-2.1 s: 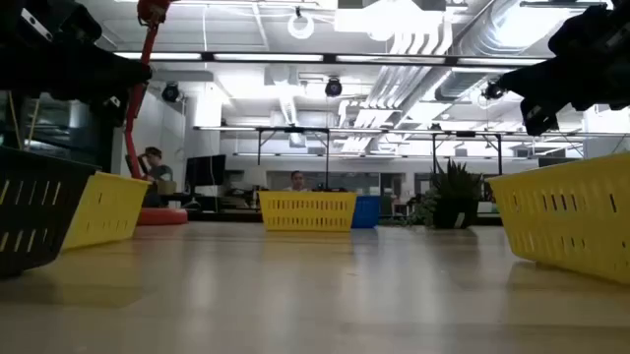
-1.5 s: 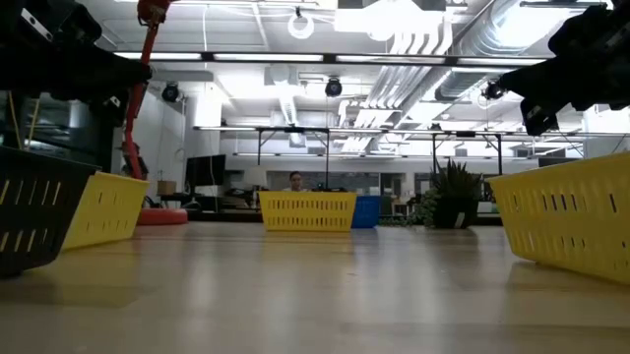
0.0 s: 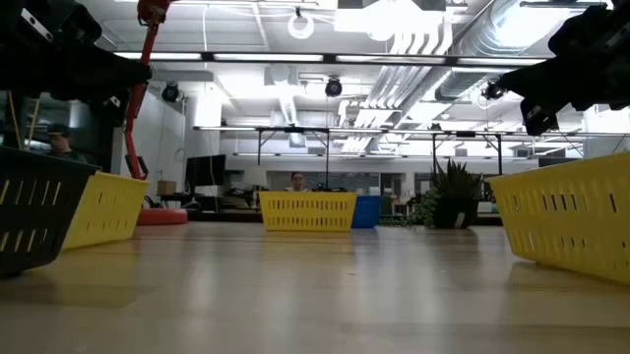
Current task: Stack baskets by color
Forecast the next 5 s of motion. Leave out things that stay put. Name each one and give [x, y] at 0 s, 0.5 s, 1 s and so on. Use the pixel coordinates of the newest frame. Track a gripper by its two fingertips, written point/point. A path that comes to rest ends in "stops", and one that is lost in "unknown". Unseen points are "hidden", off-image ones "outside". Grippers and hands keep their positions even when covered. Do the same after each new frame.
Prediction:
blue plastic basket: [348, 211] [348, 211] [348, 211] [348, 211] [348, 211] [348, 211] [348, 211] [348, 211] [349, 211] [350, 211] [361, 190]
robot's right gripper: [500, 84]/[500, 84] [500, 84]/[500, 84] [500, 84]/[500, 85] [500, 84]/[500, 84] [500, 85]/[500, 85] [509, 10]/[509, 10] [414, 51]/[414, 52] [365, 159]/[386, 168] [364, 201]/[388, 205] [373, 203]/[380, 204] [376, 211]/[376, 211]

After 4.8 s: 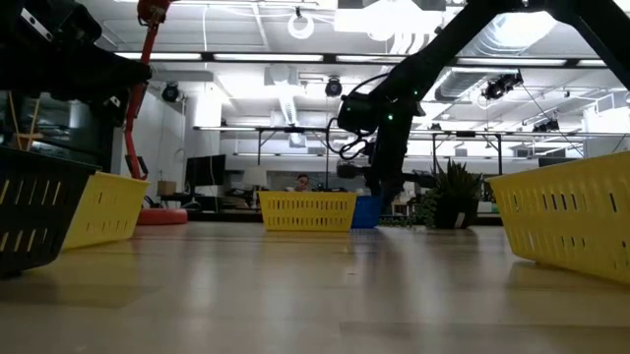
blue plastic basket: [350, 211] [378, 158] [405, 105] [446, 82] [508, 104] [571, 127] [590, 151] [581, 176] [576, 191] [583, 188] hidden
robot's right gripper: [376, 212]/[377, 212] [373, 194]/[373, 194] [400, 120]/[400, 120] [497, 73]/[497, 73] outside outside outside outside [605, 192]/[605, 192] [588, 172]/[618, 175] [561, 136]/[602, 148]

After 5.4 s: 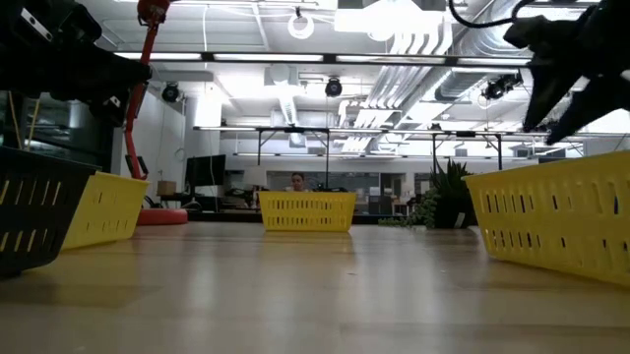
blue plastic basket: hidden hidden hidden hidden hidden hidden hidden hidden hidden [146, 0] [301, 21]
robot's left gripper: [150, 74]/[150, 74] [150, 74]/[150, 74] [146, 2]/[146, 2] outside outside [131, 30]/outside outside outside outside outside [326, 37]/[326, 37]
robot's right gripper: [522, 133]/[537, 142] [412, 12]/[412, 13] outside outside outside outside outside outside outside outside outside

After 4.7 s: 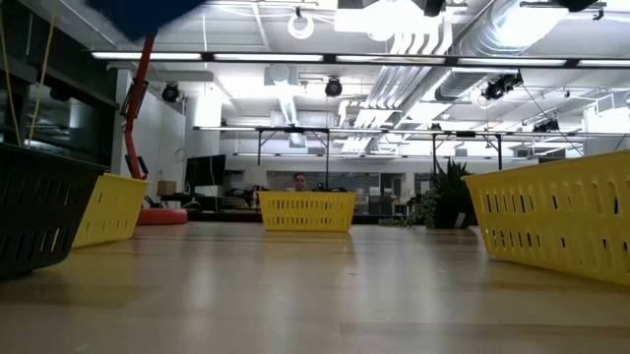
blue plastic basket: [146, 0] [404, 34] [532, 75] [559, 108] [556, 118] hidden hidden hidden hidden hidden hidden
robot's left gripper: [163, 11]/[163, 11] [386, 50]/[386, 50] [482, 107]/[482, 107] [490, 137]/[490, 137] [489, 133]/[491, 132] [482, 119]/[498, 114] [367, 61]/[374, 54] outside outside outside outside
robot's right gripper: outside outside outside outside outside outside outside outside outside outside [326, 99]/[343, 112]

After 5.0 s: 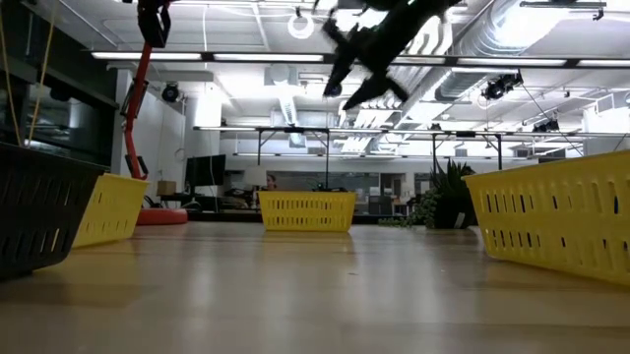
black plastic basket: hidden hidden hidden [314, 150] [351, 110] [389, 50] [393, 29] [395, 21] [411, 0] hidden hidden
robot's right gripper: [326, 99]/[343, 112] [311, 186]/[331, 192] [325, 202]/[333, 204] [330, 176]/[331, 176] [384, 116]/[384, 116] [423, 47]/[423, 47] [417, 47]/[417, 47] [415, 40]/[415, 40] outside outside outside

